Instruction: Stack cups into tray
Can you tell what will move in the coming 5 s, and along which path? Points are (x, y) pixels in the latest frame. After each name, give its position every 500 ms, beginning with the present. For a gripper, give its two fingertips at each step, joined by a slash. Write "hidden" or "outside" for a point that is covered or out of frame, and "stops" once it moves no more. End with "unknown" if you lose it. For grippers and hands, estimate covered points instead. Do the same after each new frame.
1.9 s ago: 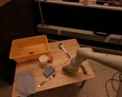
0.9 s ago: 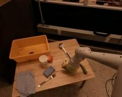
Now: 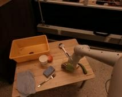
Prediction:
green cup: (68, 67) (67, 67) (66, 66) (65, 66) (64, 66) (64, 65) (63, 65) (64, 65) (65, 64) (63, 60) (61, 56)
robot's right gripper: (62, 63)/(73, 68) (61, 63)/(72, 67) (60, 62)/(71, 67) (60, 62)/(71, 67) (61, 64)/(69, 67) (62, 64)/(67, 66) (63, 65)/(68, 67) (64, 64)/(68, 67) (65, 63)/(69, 66) (64, 60)/(67, 63) (62, 56)/(65, 59)

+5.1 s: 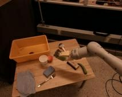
green cup: (60, 55) (54, 54) (48, 53) (45, 53) (43, 54) (41, 54) (41, 54) (41, 54) (41, 54) (42, 55) (42, 55)
robot's right gripper: (61, 56)/(64, 58) (54, 54)/(57, 56) (48, 53)/(52, 56) (45, 54)/(48, 56) (43, 55)/(46, 57) (42, 55)/(45, 57) (42, 55)/(45, 57) (41, 55)/(44, 57) (42, 55)/(45, 57) (42, 55)/(45, 58) (42, 54)/(48, 59)

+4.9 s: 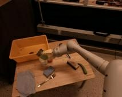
green cup: (42, 55) (43, 56) (43, 58) hidden hidden hidden hidden hidden hidden hidden hidden
white cup: (43, 60) (43, 60) (42, 61) (39, 62) stops
robot's right gripper: (43, 54)/(47, 58) (42, 53)/(48, 59) (42, 53)/(48, 60) (42, 53)/(48, 60) (42, 53)/(48, 60) (42, 53)/(48, 60) (38, 53)/(46, 60) (38, 53)/(47, 60) (38, 53)/(48, 60) (35, 53)/(46, 58) (33, 55)/(44, 59)

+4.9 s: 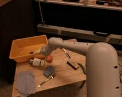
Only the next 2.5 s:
robot's right gripper: (33, 54)/(44, 59) (31, 58)/(42, 62) (34, 58)/(45, 63) (34, 59)/(45, 64) (34, 58)/(44, 63) (33, 58)/(44, 62)

